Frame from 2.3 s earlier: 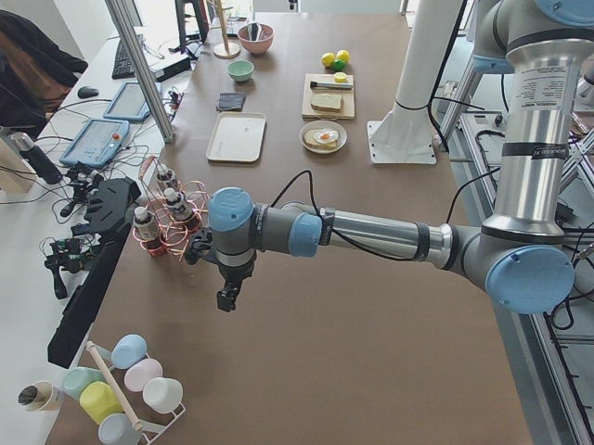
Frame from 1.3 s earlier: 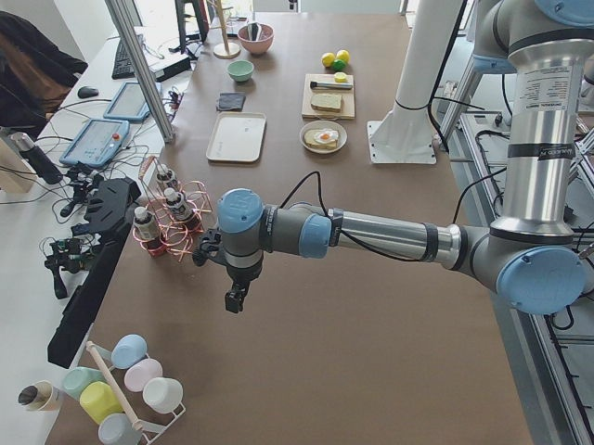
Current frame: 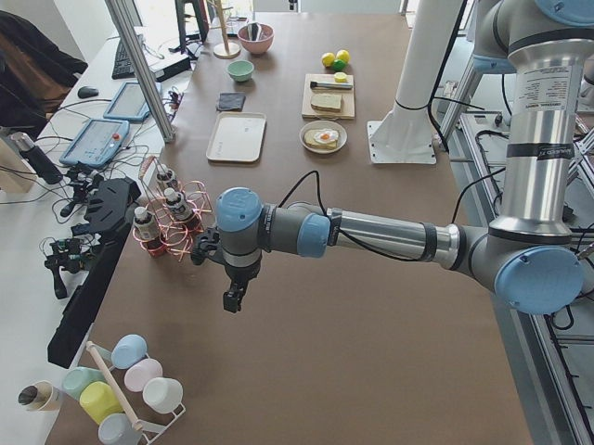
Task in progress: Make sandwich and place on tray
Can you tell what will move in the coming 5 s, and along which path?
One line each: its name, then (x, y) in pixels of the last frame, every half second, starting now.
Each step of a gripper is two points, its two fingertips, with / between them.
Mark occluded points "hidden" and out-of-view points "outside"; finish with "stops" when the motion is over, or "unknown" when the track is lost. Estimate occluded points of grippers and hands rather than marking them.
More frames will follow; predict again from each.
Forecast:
robot's left gripper: (237, 308)/(252, 278) (237, 307)/(252, 278) (236, 307)/(252, 277) (236, 307)/(251, 277) (236, 306)/(251, 276) (235, 305)/(251, 275) (227, 283)/(245, 256) (210, 212)/(234, 192) (208, 187)/(235, 172) (217, 183)/(237, 163) (222, 185)/(236, 161)
robot's right gripper: (292, 14)/(295, 8) (292, 15)/(296, 8) (293, 15)/(296, 8) (293, 15)/(296, 8) (293, 15)/(296, 8) (293, 15)/(296, 8) (293, 14)/(296, 8) (290, 14)/(293, 7) (276, 24)/(278, 18) (278, 49)/(279, 44) (288, 63)/(289, 58)

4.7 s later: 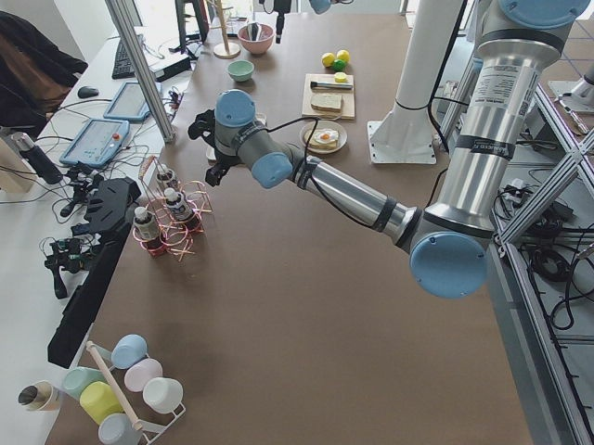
robot's left gripper: (219, 185)/(236, 163) (222, 185)/(235, 161) (225, 185)/(236, 160) (227, 183)/(236, 158) (228, 180)/(236, 155) (228, 179)/(236, 154) (227, 177)/(235, 153) stops
robot's right gripper: (283, 57)/(284, 52) (289, 63)/(291, 59) (298, 74)/(300, 68) (310, 81)/(312, 76) (322, 93)/(323, 87) (326, 98)/(327, 91) (326, 100)/(327, 93) (326, 102)/(326, 96) (326, 101)/(326, 98) (326, 99)/(326, 98) (321, 90)/(321, 90)

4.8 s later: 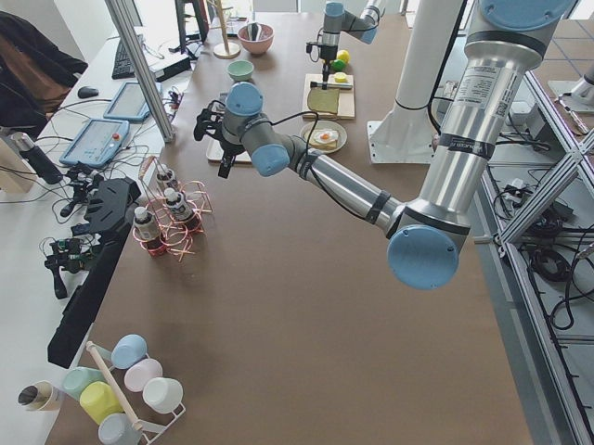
top bread slice: (323, 100) (318, 99) (314, 99) (321, 111) (322, 120) (323, 128) (323, 130) (323, 132) (323, 133) (323, 133) hidden
robot's left gripper: (224, 175)/(233, 151) (223, 175)/(232, 151) (221, 179)/(230, 155) (221, 180)/(229, 156) (219, 181)/(228, 157) (220, 180)/(228, 156) (219, 180)/(228, 157) (219, 181)/(228, 157) (219, 181)/(228, 157) (223, 171)/(230, 148) (242, 154)/(247, 132)
robot's right gripper: (324, 93)/(324, 93) (318, 87)/(318, 87) (315, 90)/(315, 90) (321, 102)/(321, 102) (323, 114)/(323, 114) (324, 119)/(324, 119) (324, 122)/(325, 122) (324, 123)/(324, 123) (320, 116)/(322, 119) (306, 95)/(309, 101) (283, 74)/(287, 78)

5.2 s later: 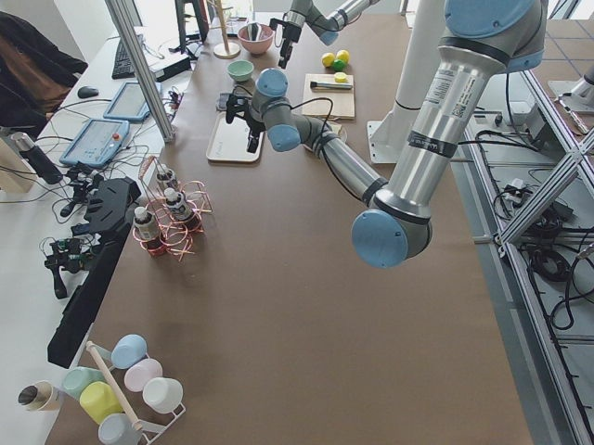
robot's left gripper: (252, 150)/(255, 128) (269, 145)/(270, 123) (294, 149)/(294, 129) (319, 153)/(319, 134) (322, 157)/(323, 142) (320, 156)/(321, 145) (319, 155)/(320, 145) (319, 156)/(319, 148) (320, 157)/(320, 149) stops
robot's right gripper: (279, 69)/(281, 70) (276, 58)/(276, 53) (277, 35)/(277, 27) (283, 22)/(282, 13) stops

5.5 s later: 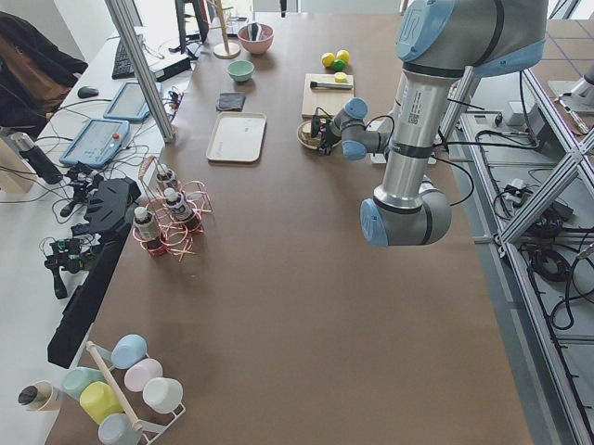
top bread slice: (320, 131) (313, 121) (305, 112) (288, 107) (265, 105) (248, 110) (233, 119) (232, 124) (233, 128) stops
white plate with egg-topped bread: (320, 134) (313, 126) (306, 117) (289, 112) (267, 109) (250, 115) (234, 124) (233, 128) (234, 132) stops
robot's left gripper: (318, 151)/(318, 151) (313, 147)/(313, 146) (307, 134)/(307, 133) (298, 131)/(298, 130) (278, 126)/(277, 126) (254, 131)/(254, 130) (241, 140)/(241, 140) (242, 145)/(242, 145) (243, 150)/(241, 145) (241, 150)/(235, 133) (241, 154)/(239, 134)

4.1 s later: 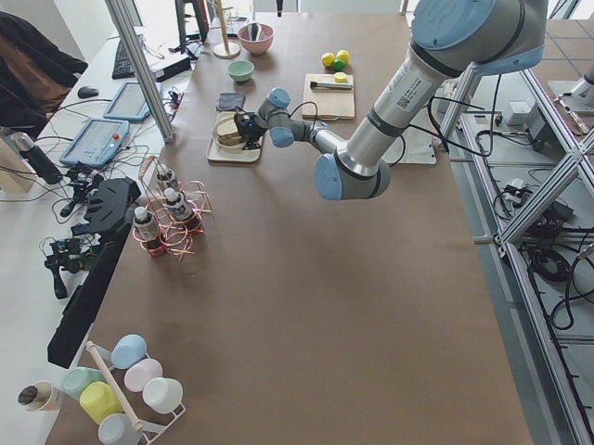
robot's left gripper: (244, 150)/(241, 143) (239, 151)/(234, 131) (242, 155)/(242, 134) (239, 162)/(244, 142) (229, 182)/(237, 161) (211, 228)/(226, 206) (214, 274)/(230, 248) (221, 297)/(238, 270) (233, 309)/(248, 279) stops
robot's right gripper: (279, 21)/(278, 12) (277, 20)/(277, 12) (277, 20)/(277, 11) (278, 17)/(278, 8) (282, 12)/(283, 4) (290, 5)/outside stops

